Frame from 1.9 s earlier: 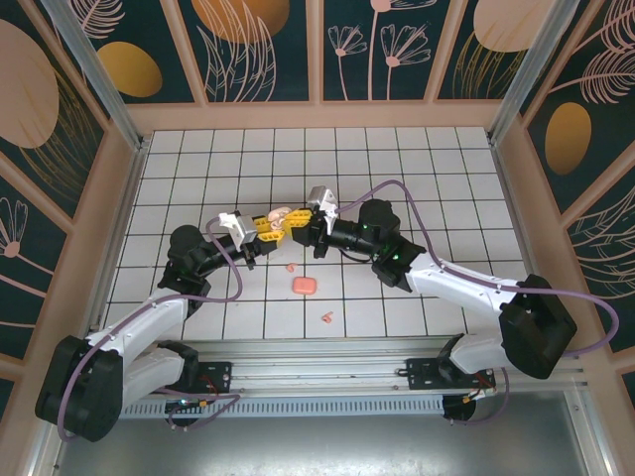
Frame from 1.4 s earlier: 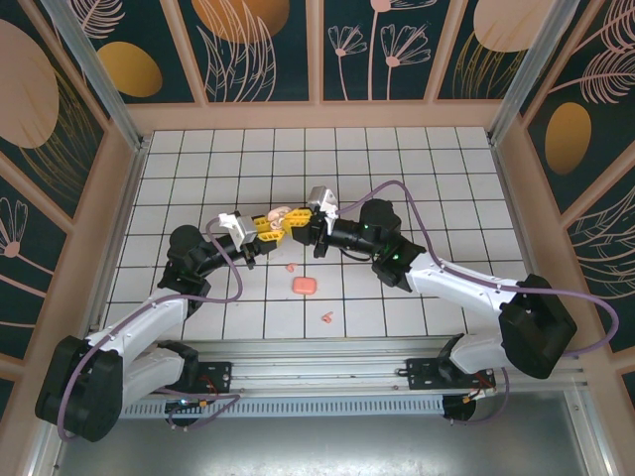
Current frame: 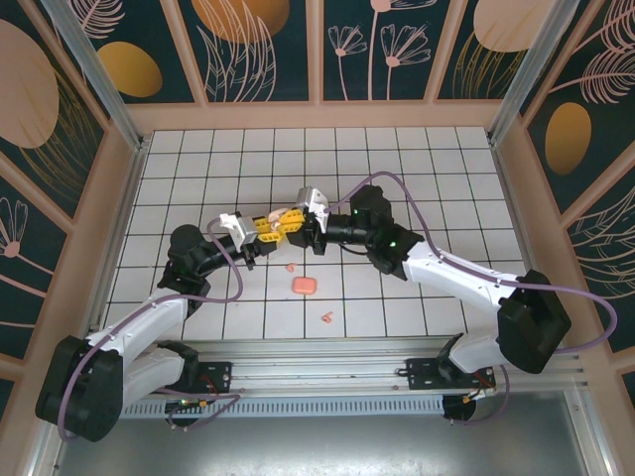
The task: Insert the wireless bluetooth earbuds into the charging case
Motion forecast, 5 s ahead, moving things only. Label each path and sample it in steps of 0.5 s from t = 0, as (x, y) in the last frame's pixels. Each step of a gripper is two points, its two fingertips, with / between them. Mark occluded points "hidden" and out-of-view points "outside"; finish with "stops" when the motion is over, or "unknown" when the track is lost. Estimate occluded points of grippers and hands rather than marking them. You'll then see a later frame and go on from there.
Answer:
beige charging case: (280, 219) (280, 220) (280, 221) (280, 223) (282, 224) (282, 225) (281, 225) (283, 229) (289, 212) (297, 196) (310, 208)
robot's left gripper: (281, 225)/(283, 231) (280, 225)/(283, 231) (280, 227)/(282, 232) (281, 229)/(283, 234) (281, 229)/(283, 235) (281, 230)/(283, 236) (280, 230)/(283, 236) (279, 229)/(282, 234) (285, 211)/(288, 216) (296, 204)/(300, 204) (308, 214)/(312, 213)
robot's right gripper: (279, 228)/(281, 222) (279, 227)/(280, 222) (278, 230)/(279, 223) (285, 227)/(286, 216) (299, 214)/(302, 193) (299, 220)/(302, 193) (293, 232)/(291, 205) (290, 243)/(286, 221) (320, 214)/(330, 196) (347, 204)/(363, 202) (355, 211)/(370, 213)

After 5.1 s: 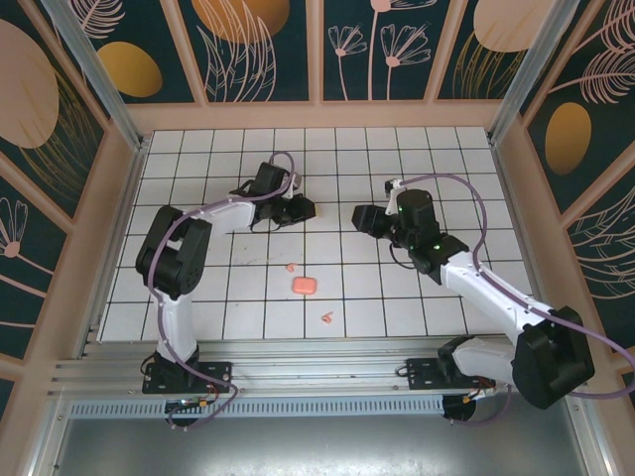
coral pink charging case: (305, 286) (305, 286) (305, 286) (305, 286) (305, 286) (305, 286) (308, 286) hidden hidden hidden (267, 209)
robot's left gripper: (310, 216)/(314, 214) (315, 223)/(325, 219) (299, 209)/(315, 205) (256, 225)/(273, 219) (240, 233)/(255, 225) (241, 235)/(254, 228) (242, 228)/(253, 223) (255, 207)/(265, 217) (264, 209)/(274, 224) (263, 206)/(272, 218) (268, 210)/(272, 216)
robot's right gripper: (356, 211)/(371, 213) (358, 212)/(373, 215) (357, 218)/(374, 221) (312, 249)/(336, 254) (293, 275)/(319, 277) (295, 287)/(319, 288) (300, 281)/(320, 282) (289, 210)/(303, 217) (268, 204)/(279, 211) (261, 212)/(271, 219) (261, 211)/(273, 219)

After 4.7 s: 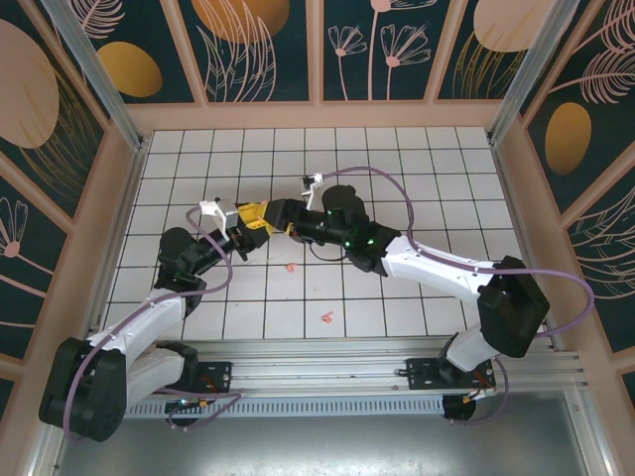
coral pink charging case: hidden (267, 209) (275, 205) (281, 209) (282, 211) (285, 218) (289, 225) (291, 230) stops
robot's left gripper: (266, 209)/(273, 218) (269, 209)/(272, 215) (273, 204)/(275, 209) (279, 208)/(281, 215) (281, 210)/(282, 216) (282, 212)/(284, 220) (282, 212)/(288, 234) (284, 227)/(288, 247) (287, 233)/(288, 245) (287, 235)/(288, 241) (286, 233)/(287, 238)
robot's right gripper: (261, 213)/(271, 219) (266, 213)/(282, 218) (307, 205)/(320, 191) (297, 219)/(298, 196) (290, 228)/(288, 209) (290, 221)/(289, 217) (309, 226)/(309, 222) (302, 234)/(302, 229) (298, 236)/(297, 231) (296, 243)/(296, 227) (300, 235)/(301, 219)

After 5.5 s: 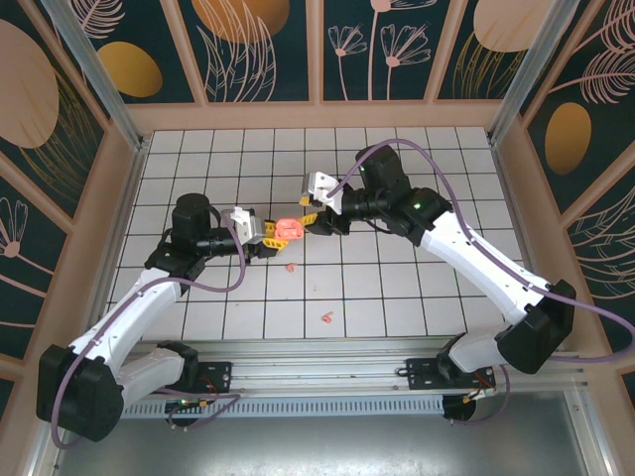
coral pink earbud: (326, 317) (326, 317) (326, 317) hidden hidden hidden hidden hidden (311, 231) (304, 220) (298, 223)
robot's right gripper: (300, 220)/(302, 204) (314, 218)/(320, 205) (331, 293)/(333, 277) (341, 322)/(332, 308) (332, 323)/(323, 311) (332, 325)/(324, 315) (331, 323)/(326, 317) (317, 289)/(315, 282) (310, 233)/(313, 225) (304, 225)/(307, 217) (298, 228)/(300, 221)

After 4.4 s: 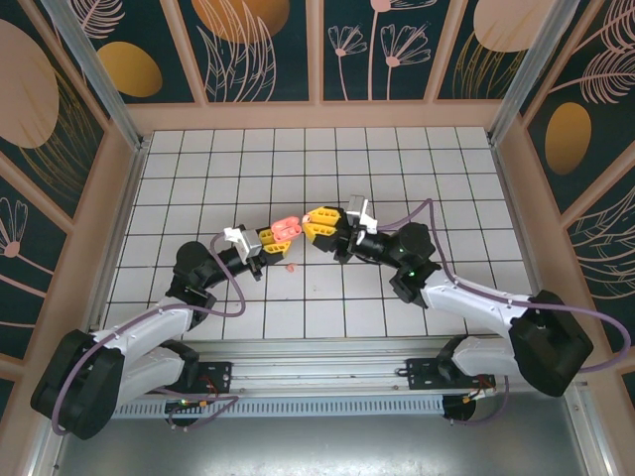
coral pink charging case: (286, 230) (285, 230) (284, 229) (283, 226) (283, 225) (283, 225) (284, 224) (284, 223) (283, 222) (283, 221) (278, 213)
coral pink earbud: (306, 219) (299, 222) (296, 223) (295, 222) (294, 222) (294, 225) (294, 224) (293, 223) (291, 224) (291, 221) (287, 213)
robot's left gripper: (287, 235)/(290, 240) (287, 235)/(289, 240) (286, 233)/(289, 238) (286, 232)/(289, 237) (285, 231)/(288, 236) (285, 231)/(288, 236) (286, 230)/(288, 235) (286, 228)/(289, 233) (286, 228)/(289, 233) (287, 228)/(289, 233) (280, 219)/(283, 223)
robot's right gripper: (306, 224)/(308, 217) (299, 227)/(301, 220) (296, 230)/(298, 223) (296, 225)/(299, 219) (294, 225)/(297, 218) (291, 230)/(298, 217) (300, 230)/(309, 211) (301, 223)/(309, 211) (294, 217)/(303, 205) (303, 214)/(314, 200) (300, 201)/(312, 193)

